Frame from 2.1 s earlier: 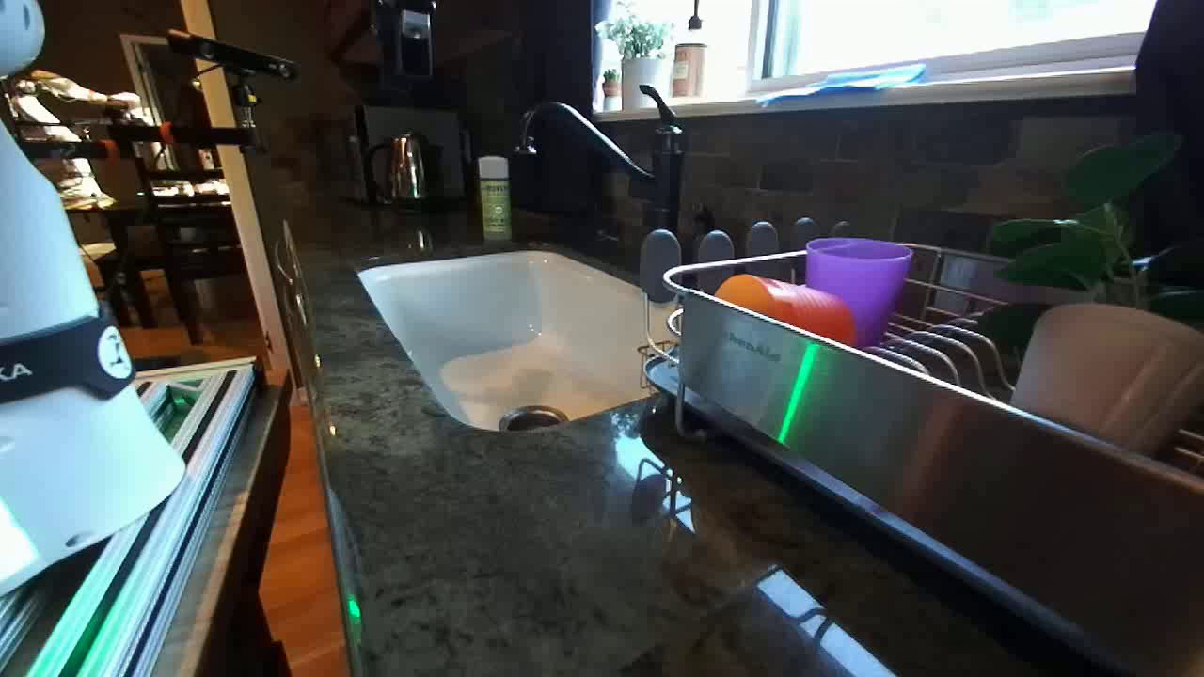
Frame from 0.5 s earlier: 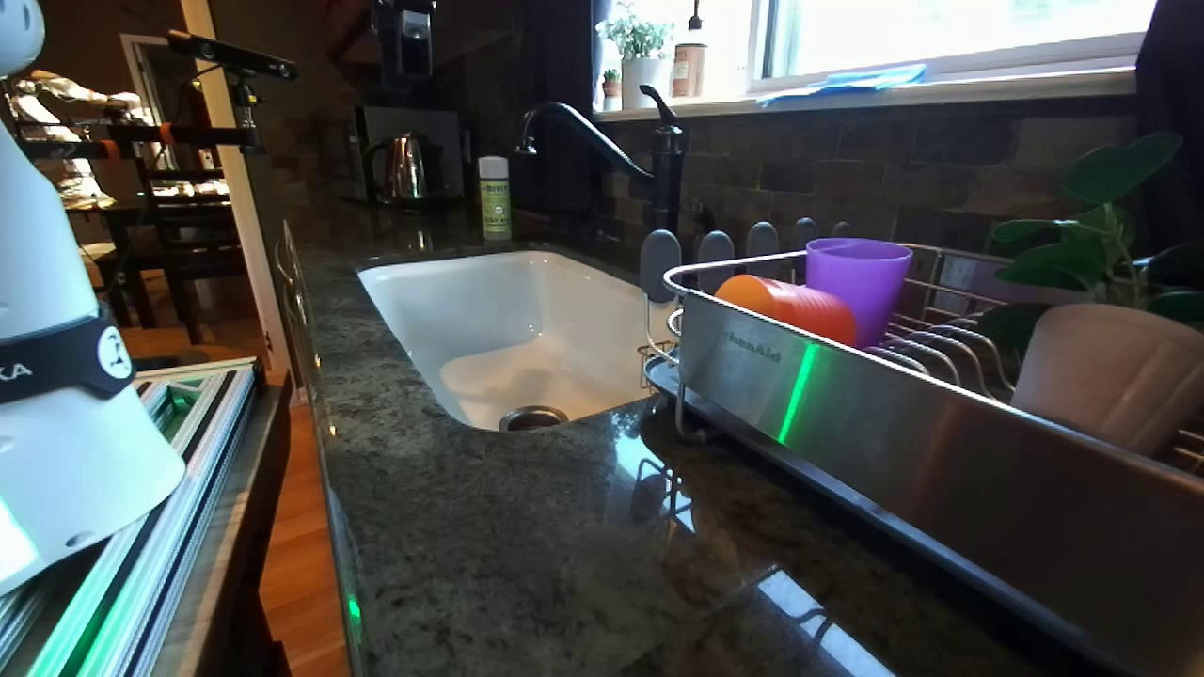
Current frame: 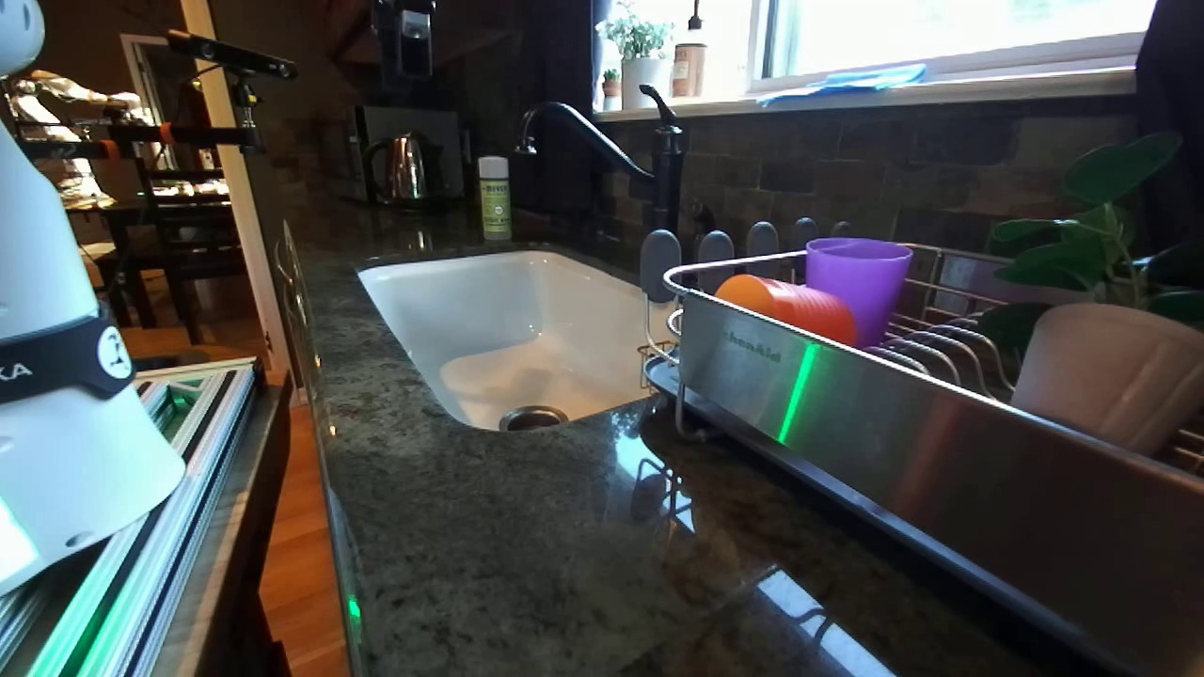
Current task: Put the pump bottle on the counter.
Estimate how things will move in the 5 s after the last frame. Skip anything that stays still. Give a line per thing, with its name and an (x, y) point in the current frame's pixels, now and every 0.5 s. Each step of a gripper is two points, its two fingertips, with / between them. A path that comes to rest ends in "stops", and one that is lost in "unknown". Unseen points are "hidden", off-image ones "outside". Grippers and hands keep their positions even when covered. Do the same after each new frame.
gripper: (420, 79)/(402, 94) (471, 65)/(445, 81) (636, 13)/(599, 34) outside outside outside outside outside outside outside (722, 11)/(673, 16)

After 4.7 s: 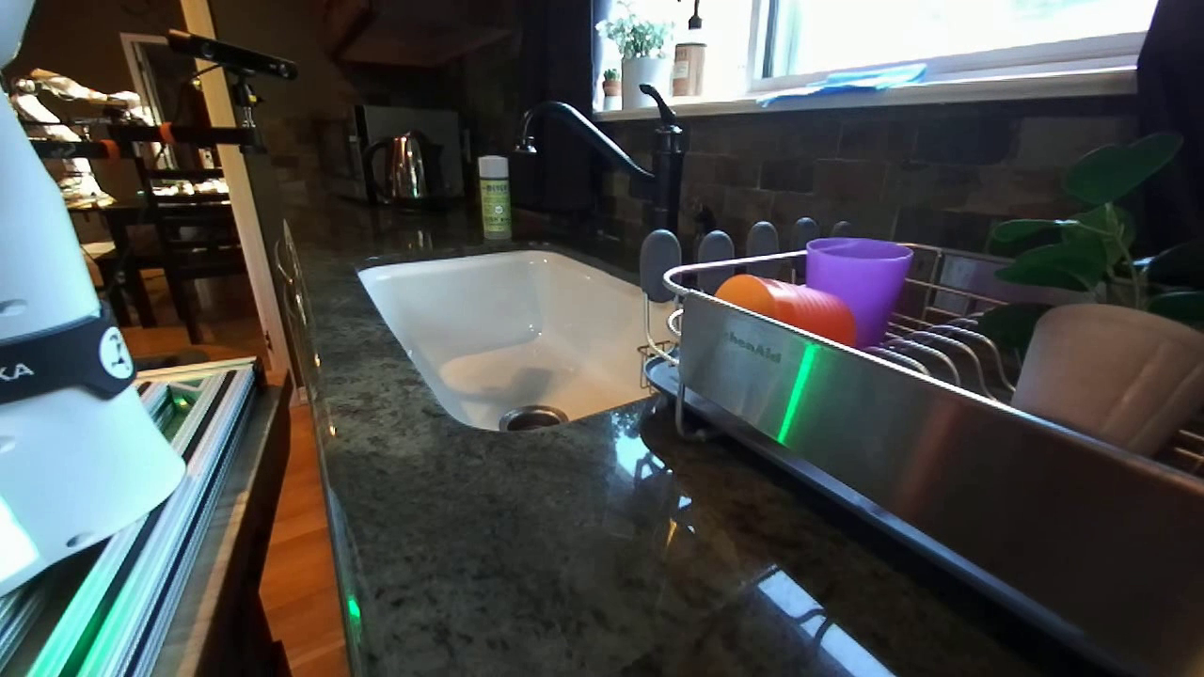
pump bottle: (690, 60) (690, 60) (690, 60) (690, 60) (690, 60) (690, 60) (690, 60) (692, 42) (676, 17) (648, 4) (604, 14)
gripper: outside (716, 12)/(669, 19) (716, 10)/(670, 19) (718, 16)/(672, 25) (722, 18)/(679, 27) (712, 22)/(694, 26) (709, 22)/(694, 26) (710, 2)/(695, 8) outside outside outside

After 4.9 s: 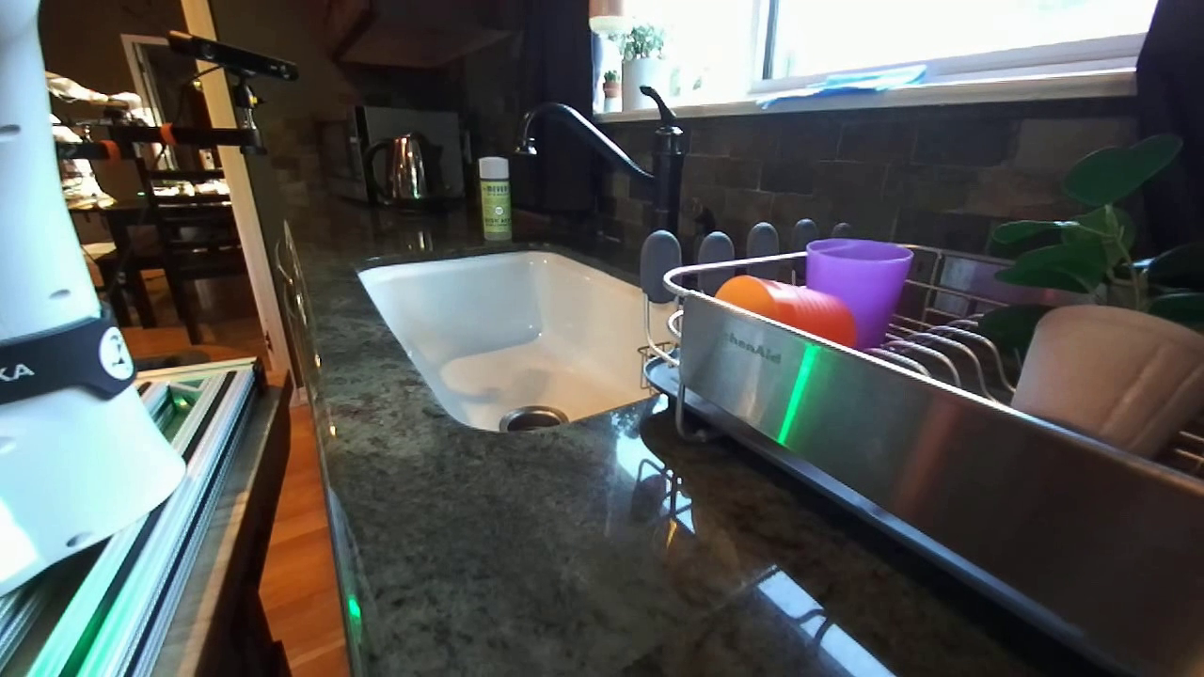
pump bottle: (609, 8) (569, 55) (564, 105) (546, 106) (538, 103) (539, 117) (554, 142) (563, 149) (552, 161) (539, 178) (536, 197)
gripper: outside (571, 10)/(556, 11) (581, 78)/(566, 78) (557, 75)/(542, 74) (548, 66)/(535, 65) (548, 86)/(535, 86) (556, 108)/(544, 112) (570, 115)/(557, 118) (563, 122)/(551, 123) (544, 144)/(532, 143) (547, 168)/(535, 167)

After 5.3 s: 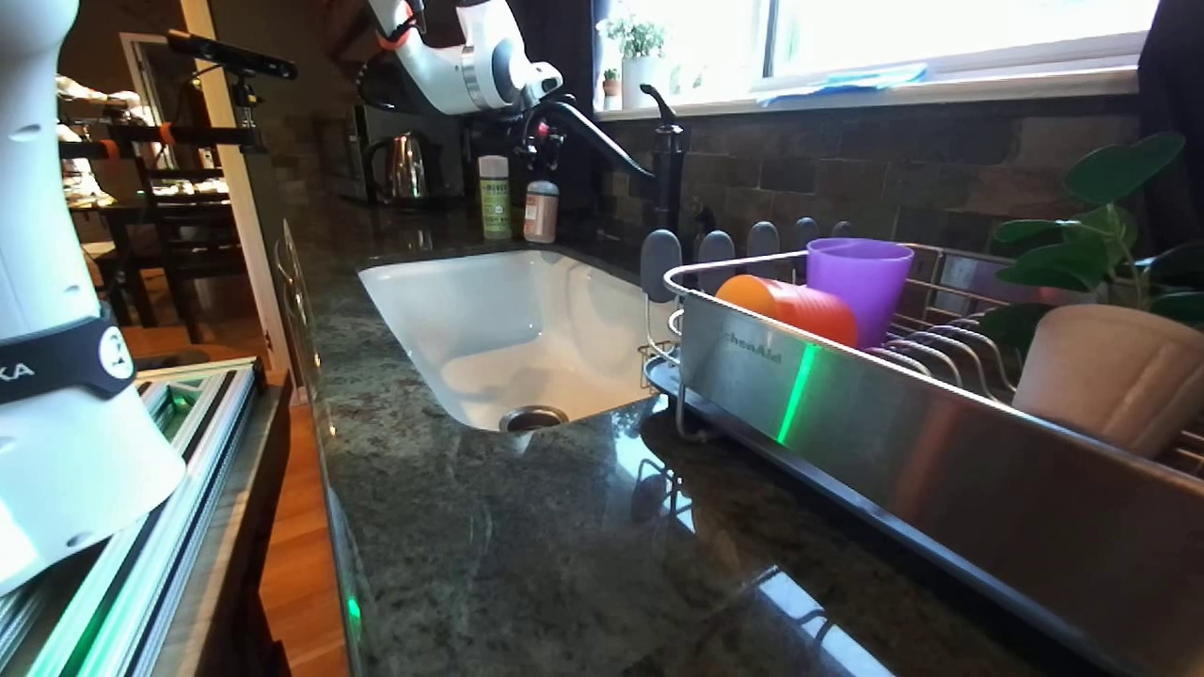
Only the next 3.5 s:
pump bottle: (542, 207) (558, 204) (570, 195) (570, 192) (565, 195) (560, 199) stops
gripper: (555, 175)/(543, 175) (568, 172)/(556, 174) (579, 161)/(566, 163) (578, 158)/(566, 159) (570, 158)/(557, 158) (570, 167)/(558, 166) (573, 170)/(560, 170) (580, 156)/(548, 156)

